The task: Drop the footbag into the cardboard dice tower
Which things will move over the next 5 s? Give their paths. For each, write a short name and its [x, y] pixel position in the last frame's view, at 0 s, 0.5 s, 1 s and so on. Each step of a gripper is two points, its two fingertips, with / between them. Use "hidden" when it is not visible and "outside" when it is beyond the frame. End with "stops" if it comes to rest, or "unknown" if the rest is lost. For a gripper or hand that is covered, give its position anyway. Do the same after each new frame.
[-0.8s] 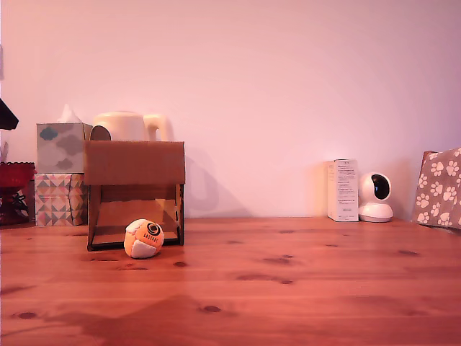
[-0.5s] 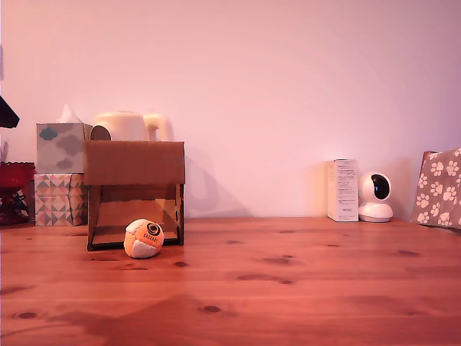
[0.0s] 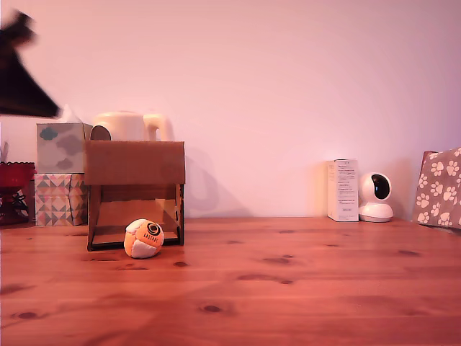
orange and white footbag: [143, 239] [143, 239] [143, 239] [143, 239] [143, 239] [143, 239] [147, 215] [138, 151] [137, 90] [139, 95] [142, 143]
gripper: [59, 111]/[60, 111] [107, 174]/[108, 174] [96, 203]/[134, 195] [118, 196]/[158, 191] [133, 221]/[172, 217] [134, 240]/[161, 238] [145, 235]/[154, 234] [137, 147]/[146, 144] [139, 87]/[148, 84] [133, 56]/[142, 55] [138, 103]/[145, 102]

